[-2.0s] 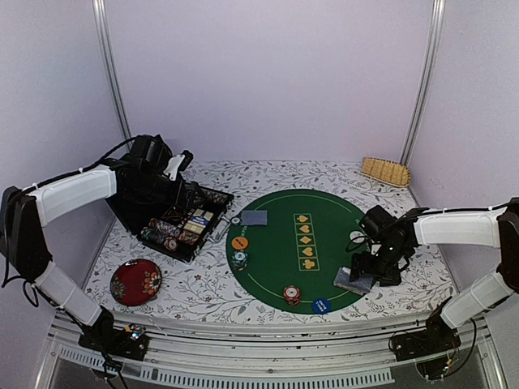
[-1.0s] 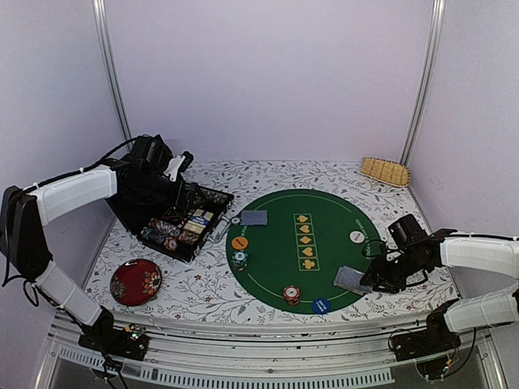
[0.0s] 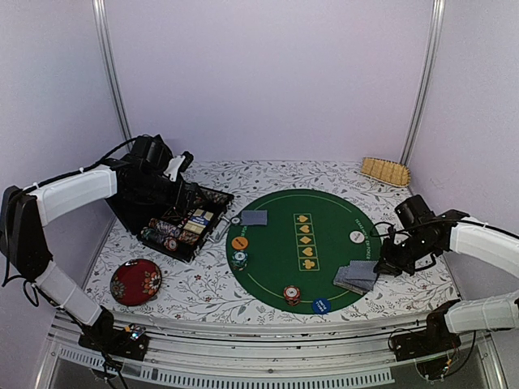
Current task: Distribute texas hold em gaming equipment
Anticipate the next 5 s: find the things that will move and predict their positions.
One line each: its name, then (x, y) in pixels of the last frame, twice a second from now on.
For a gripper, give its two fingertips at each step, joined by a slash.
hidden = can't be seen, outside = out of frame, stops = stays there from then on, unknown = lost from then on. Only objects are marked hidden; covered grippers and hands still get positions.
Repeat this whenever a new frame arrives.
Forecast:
blue-backed playing card: (363, 271) (320, 246) (271, 266) (257, 296) (263, 299) (268, 302) stops
robot's left gripper: (185, 198)/(207, 202) (185, 198)/(207, 202) (185, 198)/(207, 202) (184, 199)/(206, 203) (184, 199)/(206, 203) (184, 199)/(206, 203) (184, 199)/(206, 203) (185, 189)/(207, 197) (137, 174)/(167, 179) (134, 170)/(166, 173) (135, 170)/(166, 174)
robot's right gripper: (375, 270)/(376, 270) (356, 231)/(357, 231) (271, 264)/(272, 264) (260, 285)/(260, 284) (265, 286)/(265, 286) (269, 293)/(269, 292) (252, 274)/(259, 244) (347, 223)/(375, 225) (356, 274)/(383, 283) (361, 282)/(377, 288) (372, 289)/(380, 291)

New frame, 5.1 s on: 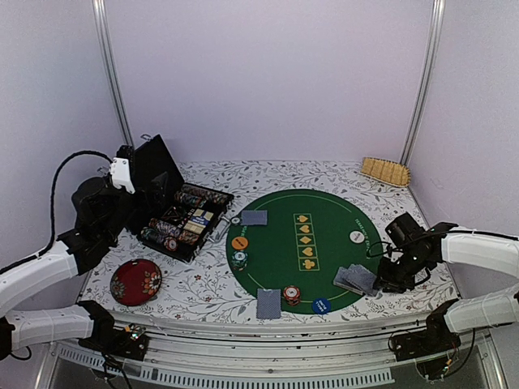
blue-backed playing card: (364, 280) (364, 280) (359, 278) stops
robot's right gripper: (374, 287)/(383, 290) (366, 281)/(384, 289) (362, 280)/(371, 284) (365, 281)/(369, 283) (369, 279)/(378, 282) (354, 272)/(375, 279) (360, 280)/(381, 284) (368, 279)/(390, 283) (347, 274)/(377, 279) (355, 279)/(386, 282) (360, 264)/(386, 274)

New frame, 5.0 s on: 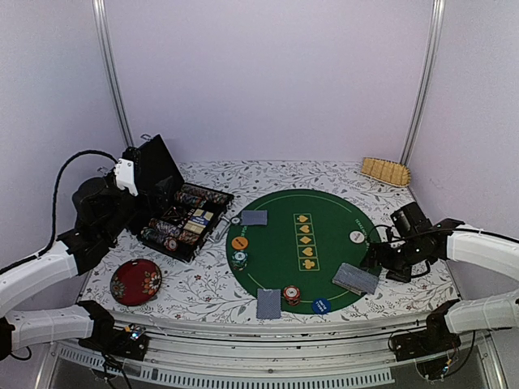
blue-backed playing card: (358, 278) (358, 278) (364, 271) (363, 252) (357, 266) (354, 275) stops
robot's right gripper: (360, 266)/(386, 276) (368, 282)/(374, 285) (374, 272)/(375, 273) (373, 251)/(374, 251) (369, 264)/(370, 265) (367, 271)/(384, 278) (350, 277)/(379, 283) (359, 283)/(390, 287) (358, 273)/(389, 278) (346, 276)/(377, 279) (358, 282)/(391, 283)

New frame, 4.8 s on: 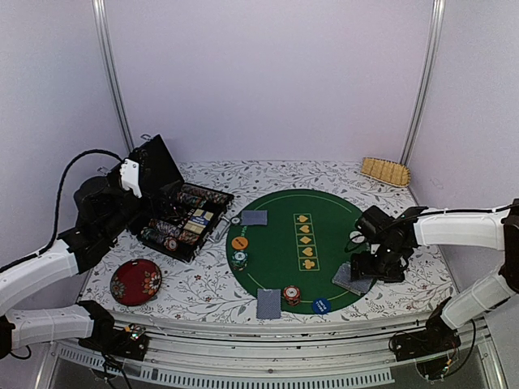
robot's right gripper: (352, 279)/(385, 281) (352, 269)/(384, 271) (345, 274)/(377, 275) (358, 280)/(390, 280) (360, 275)/(382, 282) (368, 288)/(370, 288) (373, 274)/(374, 274) (354, 272)/(375, 280) (349, 271)/(375, 281) (341, 224)/(367, 219) (353, 287)/(367, 263)

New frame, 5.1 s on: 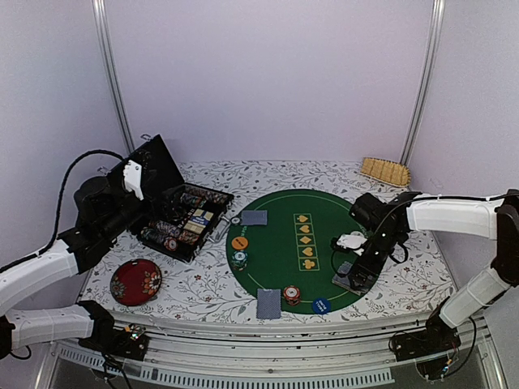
deck of blue-backed playing cards: (352, 279) (352, 279) (352, 279) (351, 277) (338, 254) (312, 226) (304, 229) (302, 229) (301, 230) (297, 230) (283, 203)
blue-backed playing card: (354, 276) (354, 276) (352, 276) (351, 274) (338, 251) (312, 224) (304, 227) (302, 228) (301, 228) (297, 228) (283, 201)
robot's left gripper: (157, 173)/(184, 187) (158, 173)/(185, 188) (158, 173)/(185, 188) (158, 173)/(186, 189) (160, 173)/(184, 182) (213, 200)/(224, 197) (258, 214)/(264, 211) (272, 217)/(277, 213) (284, 220)/(289, 217) (294, 224)/(295, 225) (282, 205)/(283, 206)
robot's right gripper: (353, 288)/(367, 264) (353, 295)/(365, 271) (354, 297)/(364, 274) (355, 292)/(361, 276) (349, 274)/(354, 258) (319, 237)/(322, 219) (311, 242)/(312, 223) (310, 242)/(311, 223) (309, 242)/(310, 223) (309, 243)/(310, 225) (305, 239)/(314, 201)

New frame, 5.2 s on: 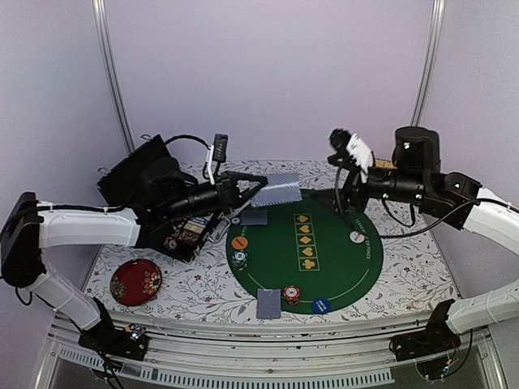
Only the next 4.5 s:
deck of blue-backed playing cards: (276, 190) (259, 173) (258, 176) (263, 182) stops
blue-backed playing card: (276, 188) (259, 172) (258, 175) (263, 181) stops
robot's left gripper: (264, 178)/(265, 179) (248, 165)/(249, 166) (243, 162)/(243, 163) (253, 173)/(254, 173) (254, 170)/(254, 170) (255, 172)/(256, 172) (255, 173)/(256, 174) (252, 175)/(258, 176) (247, 175)/(252, 177) (242, 171)/(249, 174)
robot's right gripper: (310, 195)/(328, 161) (316, 180)/(328, 148) (291, 207)/(296, 162) (273, 211)/(274, 166) (263, 205)/(263, 172) (261, 210)/(261, 169) (260, 201)/(261, 175) (261, 198)/(263, 174) stops

